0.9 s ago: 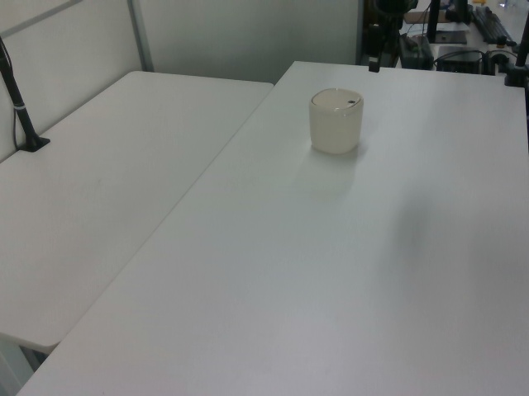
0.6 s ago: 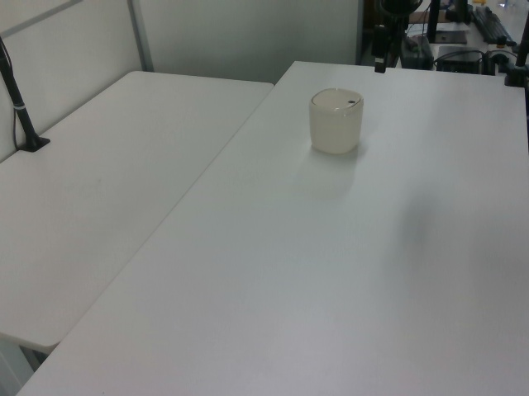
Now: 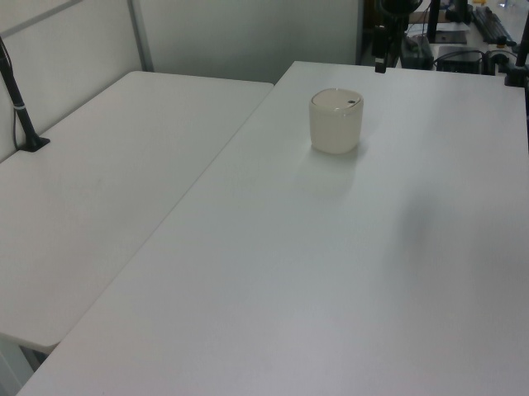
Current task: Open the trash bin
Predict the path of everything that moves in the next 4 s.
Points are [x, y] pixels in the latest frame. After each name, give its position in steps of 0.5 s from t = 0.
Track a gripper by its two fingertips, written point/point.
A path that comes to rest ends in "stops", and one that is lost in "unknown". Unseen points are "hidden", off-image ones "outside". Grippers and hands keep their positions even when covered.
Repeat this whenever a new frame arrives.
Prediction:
cream trash bin lid: [335, 99] [335, 99] [335, 99] [335, 99] [335, 99] [335, 99] [322, 80] stops
gripper: [394, 54]/[380, 71] [388, 66]/[385, 71] [378, 67]/[378, 67] [352, 72]/[352, 72] [344, 93]/[344, 93] [345, 101]/[345, 101] [346, 82]/[346, 82] [367, 72]/[367, 72] [385, 64]/[379, 73]

